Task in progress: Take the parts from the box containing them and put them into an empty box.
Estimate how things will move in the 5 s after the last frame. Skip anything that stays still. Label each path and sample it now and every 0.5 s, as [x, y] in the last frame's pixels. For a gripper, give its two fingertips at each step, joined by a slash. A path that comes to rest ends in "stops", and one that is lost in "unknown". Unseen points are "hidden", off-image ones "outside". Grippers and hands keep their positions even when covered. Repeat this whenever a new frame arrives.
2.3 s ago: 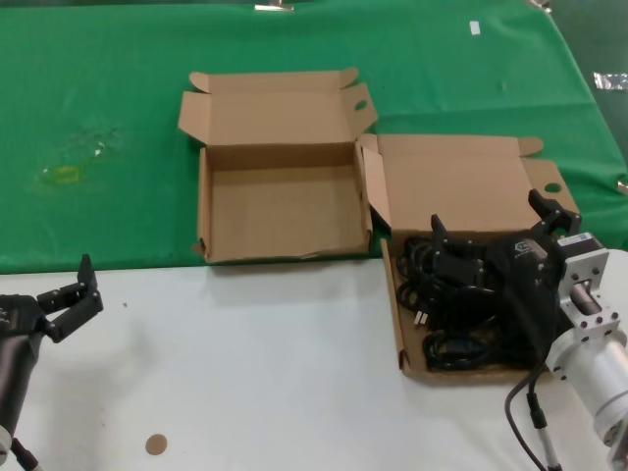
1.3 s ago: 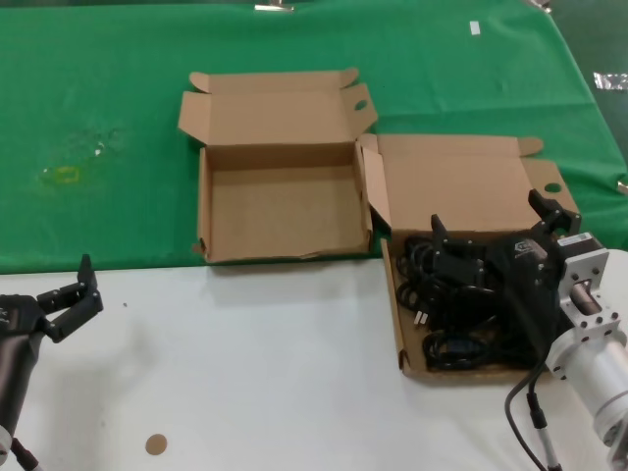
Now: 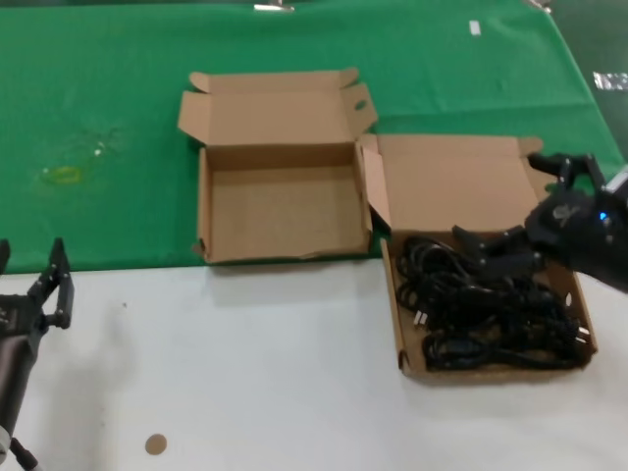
bundled black power cord: [490, 289] [490, 289] [490, 289] [490, 289] [490, 289] [488, 285] [485, 273] [411, 224] [331, 183] [285, 165] [287, 165]
robot's left gripper: [10, 249]/[63, 245] [26, 245]/[49, 244] [34, 244]/[42, 243] stops
robot's right gripper: [461, 231]/[532, 161] [508, 296]/[537, 201] [501, 343]/[507, 249] [488, 341]/[491, 259] [491, 330]/[493, 267] [487, 300]/[487, 275] [483, 279]/[484, 269] [423, 228]/[423, 220] [321, 183]/[322, 175] [271, 167]/[272, 159] [283, 168]/[284, 160]

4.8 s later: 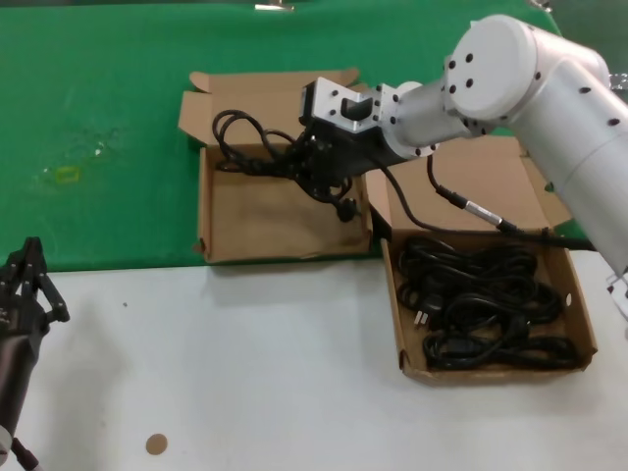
bundled black power cord: [286, 166] [283, 185] [281, 198] stops
robot's left gripper: [34, 244]/[42, 243] [34, 244]/[42, 243] [34, 244]/[42, 243] [31, 244]/[44, 243] [22, 246]/[53, 244] outside/[74, 248] outside/[85, 253] outside/[89, 255] stops
robot's right gripper: [281, 169]/[282, 161] [281, 170]/[282, 158] [285, 168]/[289, 137] [281, 184]/[293, 118] [258, 200]/[288, 120] [263, 203]/[316, 127] [303, 201]/[374, 141] [370, 207]/[455, 167] [437, 221]/[530, 197] stops

